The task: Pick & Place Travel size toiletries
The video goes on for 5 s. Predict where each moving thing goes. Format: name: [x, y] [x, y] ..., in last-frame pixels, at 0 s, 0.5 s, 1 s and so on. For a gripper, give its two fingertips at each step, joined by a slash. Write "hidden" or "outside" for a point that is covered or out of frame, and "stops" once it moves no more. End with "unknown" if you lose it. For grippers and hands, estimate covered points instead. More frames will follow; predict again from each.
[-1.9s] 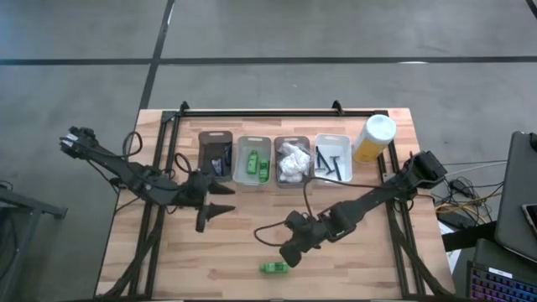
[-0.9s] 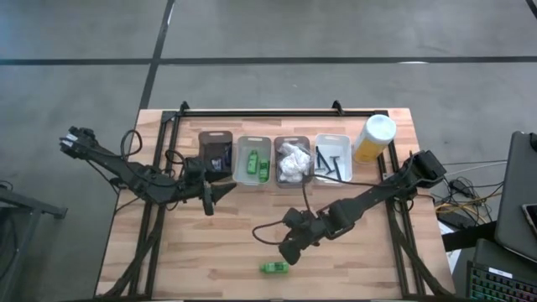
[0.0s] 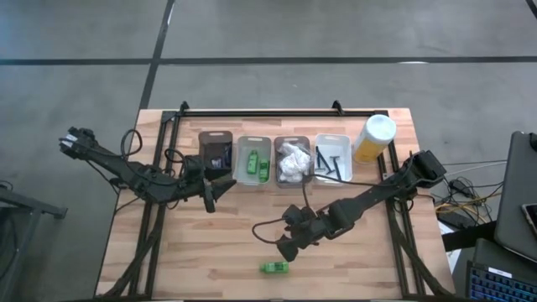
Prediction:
robot's right gripper: [276, 243]/[285, 230] [275, 243]/[285, 230] [273, 245]/[283, 232] [273, 243]/[281, 232] [269, 231]/[277, 220] [278, 236]/[286, 223] [279, 234]/[285, 223] [278, 233]/[284, 223] [277, 234]/[284, 223] [280, 243]/[286, 230] [283, 264]/[285, 251]

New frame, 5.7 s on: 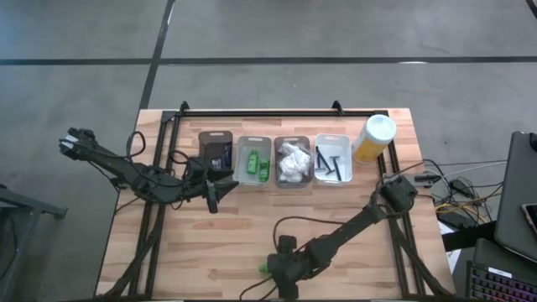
small green bottle: [274, 268] [273, 267] [271, 257] [262, 218] [258, 164] [252, 158] [247, 160] stops
robot's left gripper: [233, 172]/[238, 182] [233, 172]/[238, 182] [235, 183]/[238, 195] [233, 196]/[234, 208] [229, 190]/[229, 204] [220, 173]/[221, 187] stops
robot's right gripper: [276, 280]/[276, 260] [275, 278]/[277, 264] [269, 265]/[272, 259] [258, 222]/[264, 218] [254, 171]/[260, 171] [255, 158]/[265, 158] [249, 166]/[262, 160] [244, 206]/[252, 190] [239, 230]/[242, 213] [274, 218]/[268, 205] [323, 202]/[313, 186]

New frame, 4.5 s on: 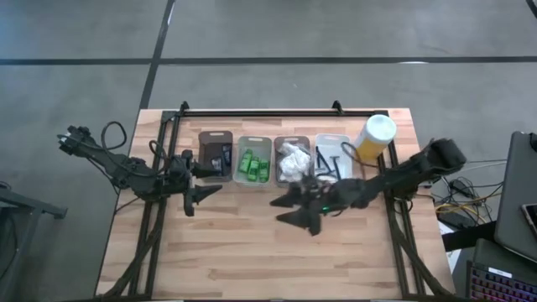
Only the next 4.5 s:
robot's right gripper: [274, 218]/[268, 205] [323, 202]/[313, 186] [353, 201]/[338, 184] [356, 218]/[339, 201] [357, 213]/[341, 196] [349, 199]/[336, 183] [352, 205]/[341, 185] [352, 202]/[343, 182] [346, 201]/[339, 180] [346, 201]/[338, 181]

